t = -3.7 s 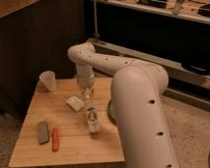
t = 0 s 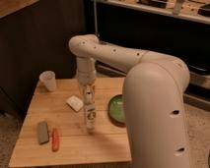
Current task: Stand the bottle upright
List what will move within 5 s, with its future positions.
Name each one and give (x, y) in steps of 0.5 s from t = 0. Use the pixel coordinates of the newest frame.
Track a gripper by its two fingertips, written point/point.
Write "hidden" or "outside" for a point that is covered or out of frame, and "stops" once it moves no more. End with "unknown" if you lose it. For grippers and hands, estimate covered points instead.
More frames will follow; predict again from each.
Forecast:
small clear labeled bottle: (90, 111) (89, 110) (89, 109) (91, 106) (91, 104) (91, 102) (91, 102) (91, 102) (91, 102) (91, 103) (92, 105)
robot's right gripper: (89, 98)/(83, 100) (89, 98)/(83, 100) (88, 96)/(82, 99) (90, 94)/(84, 96) (91, 92)/(85, 95) (90, 91)/(85, 93) (90, 89)/(84, 91) (89, 88)/(84, 90) (92, 87)/(82, 92) (91, 90)/(85, 93) (91, 92)/(85, 95)

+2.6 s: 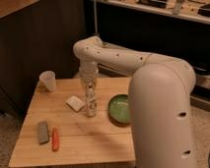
small clear labeled bottle: (91, 102) (91, 102) (91, 102) (91, 102) (91, 104) (92, 106) (91, 105) (91, 103) (90, 100) (89, 97) (89, 96)
robot's right gripper: (90, 91)/(85, 93) (89, 88)/(84, 91) (89, 88)/(84, 90) (92, 88)/(82, 93) (91, 91)/(85, 93) (91, 92)/(85, 95) (90, 92)/(83, 95) (86, 91)/(85, 91) (85, 87)/(84, 88) (85, 86)/(84, 86) (85, 85)/(83, 85)

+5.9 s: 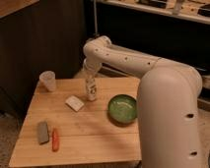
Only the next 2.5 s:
robot's right gripper: (87, 77)/(86, 78) (88, 77)/(87, 78) (89, 78)/(86, 79) (93, 76)/(81, 83) (96, 76)/(79, 86) (95, 78)/(77, 85)

